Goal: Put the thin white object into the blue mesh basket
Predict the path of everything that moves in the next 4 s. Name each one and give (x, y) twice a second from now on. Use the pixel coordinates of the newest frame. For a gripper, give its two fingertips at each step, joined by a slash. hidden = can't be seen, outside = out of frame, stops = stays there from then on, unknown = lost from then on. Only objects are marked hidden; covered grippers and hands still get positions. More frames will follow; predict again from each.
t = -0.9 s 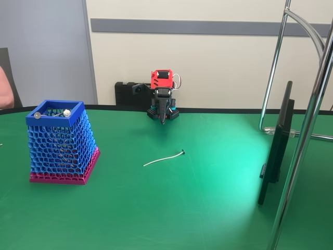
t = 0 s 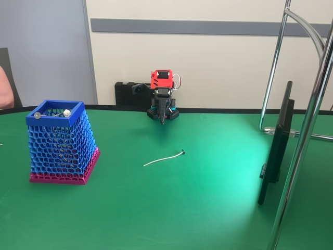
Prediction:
black robot gripper: (162, 123)/(163, 124) (162, 123)/(162, 124) (162, 123)/(163, 124) (161, 125)/(162, 126) (159, 128)/(159, 130) (168, 138)/(170, 140) (172, 143)/(176, 146) (174, 147)/(180, 150) (175, 149)/(182, 153)

